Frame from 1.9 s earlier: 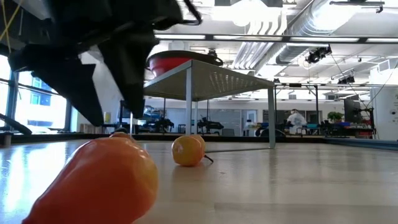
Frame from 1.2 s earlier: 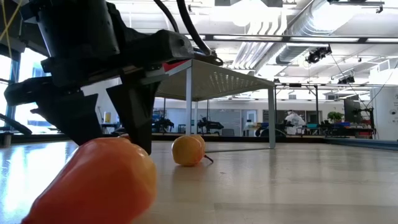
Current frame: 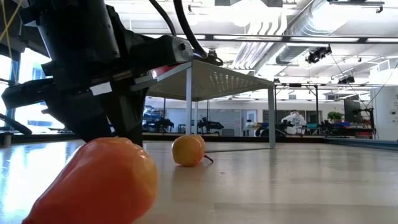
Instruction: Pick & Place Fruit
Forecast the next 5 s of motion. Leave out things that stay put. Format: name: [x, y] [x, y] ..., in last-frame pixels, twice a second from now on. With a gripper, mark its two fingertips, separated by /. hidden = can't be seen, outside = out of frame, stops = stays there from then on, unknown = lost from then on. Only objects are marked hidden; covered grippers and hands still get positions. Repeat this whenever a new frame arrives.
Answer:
small red pear: [120, 147] [135, 79] [155, 26] [169, 6] [169, 22] [169, 37] [170, 43] [170, 44] hidden hidden hidden
robot's left gripper: [117, 159]/[137, 157] [126, 101]/[143, 95] [154, 18]/[165, 6] [175, 15]/[183, 9] [166, 43]/[173, 41] [166, 50]/[174, 47] [167, 48]/[174, 46] [167, 53]/[177, 50] [170, 52]/[181, 47] [175, 26]/[182, 23] [183, 3]/outside

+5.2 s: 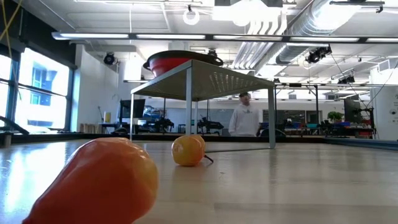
robot's right gripper: outside outside outside outside outside [347, 10]/[347, 10] [325, 34]/[325, 34] [324, 32]/[324, 32] [326, 41]/[326, 41] [325, 42]/[325, 42] [322, 45]/[322, 45]

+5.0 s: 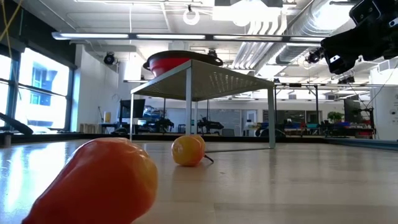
red-orange pear: [95, 185] [95, 185] [95, 185] [95, 185] [95, 185] [95, 185] [95, 185] [90, 186] [83, 187] [63, 178] [83, 99]
robot's left gripper: outside outside [157, 43]/outside [143, 108]/[160, 60] [131, 147]/[143, 120] [116, 159]/[120, 141] [125, 194]/[140, 213] [124, 211]/outside [94, 223]/outside [73, 213]/outside [108, 125]/[109, 116]
robot's right gripper: [321, 44]/[321, 44] [321, 44]/[321, 44] [318, 50]/[318, 50] [319, 52]/[319, 52] [319, 52]/[319, 52] [319, 52]/[319, 52] [319, 52]/[319, 52] [319, 53]/[319, 53] [319, 52]/[319, 52] [319, 52]/[319, 52] [316, 52]/[316, 52]

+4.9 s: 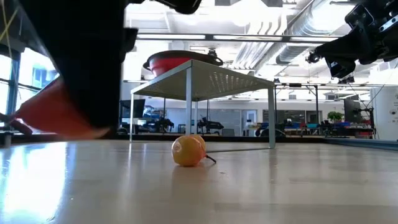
red-orange pear: [67, 108] [188, 41] hidden [221, 6] [199, 32] hidden hidden hidden hidden hidden hidden
robot's left gripper: [101, 136]/[99, 129] [198, 69]/[214, 49] outside [225, 13]/[234, 6] [194, 40]/[202, 39] [185, 48]/[193, 48] [180, 58]/[187, 60] [179, 59]/[189, 61] [182, 54]/[192, 56] [190, 44]/[195, 44] [206, 37]/[207, 37]

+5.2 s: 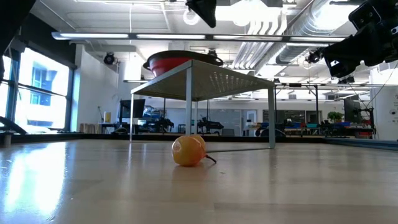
robot's left gripper: [211, 29]/[211, 29] [249, 30]/[249, 30] [297, 24]/[297, 24] outside outside outside outside [206, 15]/[206, 15] [203, 48]/[203, 48] [205, 51]/[208, 40] [203, 61]/[213, 30]

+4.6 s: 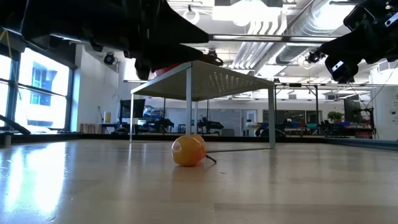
yellow-red pear: [188, 151] [188, 151] [188, 151] [188, 151] [188, 151] [188, 151] [188, 151] [188, 151] [188, 151] [194, 108] [200, 38]
robot's left gripper: [204, 54]/[210, 39] [204, 60]/[214, 25] [198, 53]/[217, 22] [166, 85]/[186, 68] [170, 126]/[194, 118] [178, 159]/[207, 159] [179, 159]/[209, 158] [183, 159]/[202, 159] [185, 161]/[199, 160] [194, 126]/[208, 120] [203, 51]/[215, 34]
robot's right gripper: [320, 51]/[320, 51] [323, 49]/[323, 49] [330, 51]/[330, 51] stops

